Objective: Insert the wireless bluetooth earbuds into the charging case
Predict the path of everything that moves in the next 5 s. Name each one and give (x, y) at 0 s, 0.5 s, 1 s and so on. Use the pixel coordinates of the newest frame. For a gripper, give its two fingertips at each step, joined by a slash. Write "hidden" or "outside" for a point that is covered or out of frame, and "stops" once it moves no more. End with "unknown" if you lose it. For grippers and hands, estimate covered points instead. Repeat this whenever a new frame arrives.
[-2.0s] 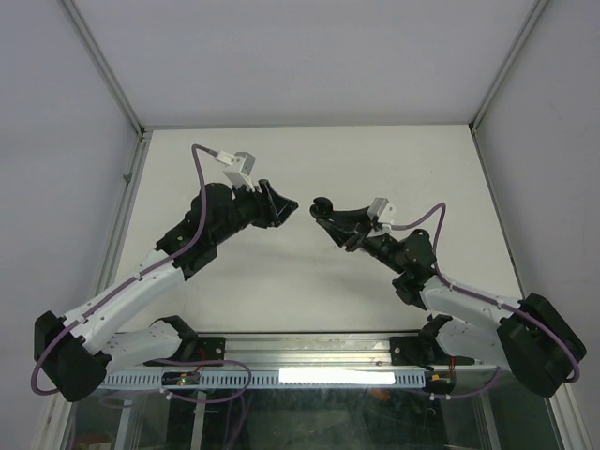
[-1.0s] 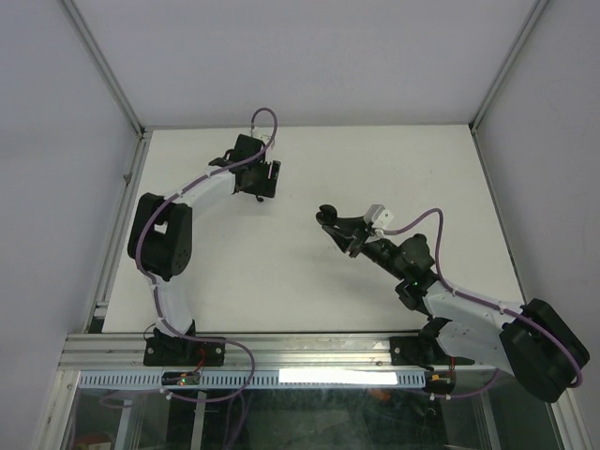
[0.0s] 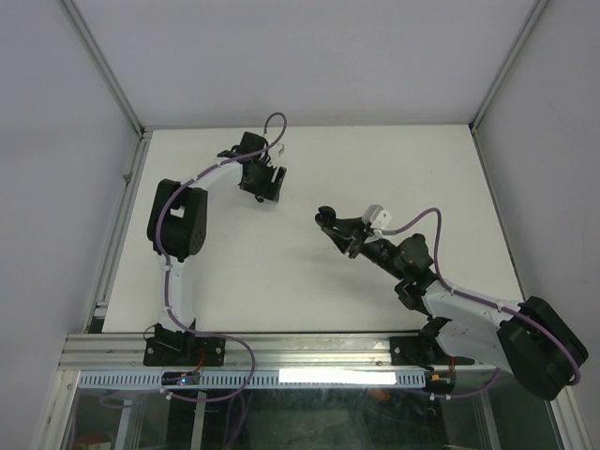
small black earbud: (260, 199) (259, 200) (259, 202) (259, 202) (260, 202) (262, 200) (284, 189) hidden hidden hidden hidden
robot's left gripper: (260, 194)/(278, 200) (257, 199)/(272, 204) (256, 202)/(265, 204) (259, 201)/(266, 203) (261, 200)/(265, 201) (262, 201)/(266, 201) (280, 185)/(284, 186) (309, 199)/(311, 201) (319, 207)/(322, 209) stops
robot's right gripper: (323, 224)/(327, 219) (323, 224)/(327, 219) (324, 225)/(328, 220) (324, 225)/(328, 220) (324, 225)/(328, 220) (324, 226)/(328, 220) (319, 222)/(323, 217) (312, 221)/(316, 215) stops

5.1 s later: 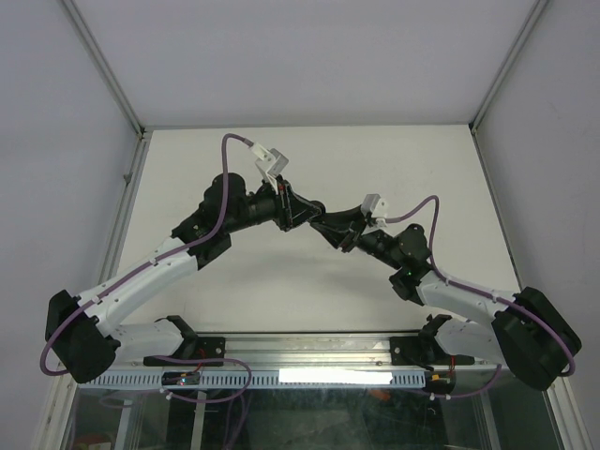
black round charging case: (316, 211) (317, 211) (317, 211) (312, 216) (308, 220) (308, 222) (321, 227) (334, 232) stops
robot's left gripper: (317, 206)/(319, 208) (312, 203)/(317, 207) (311, 201)/(319, 209) (301, 196)/(317, 211) (298, 199)/(314, 214) (308, 207)/(315, 223) (274, 188)/(291, 201) (201, 182)/(236, 184) (185, 183)/(222, 182) (176, 189)/(213, 186) (156, 203)/(193, 196)
robot's right gripper: (312, 220)/(315, 214) (313, 220)/(316, 214) (312, 220)/(316, 215) (309, 225)/(312, 219) (306, 226)/(308, 219) (304, 224)/(306, 218) (308, 233)/(311, 229) (329, 233)/(334, 233) (334, 234)/(350, 235) (351, 202)/(382, 199) (394, 195)/(430, 196)

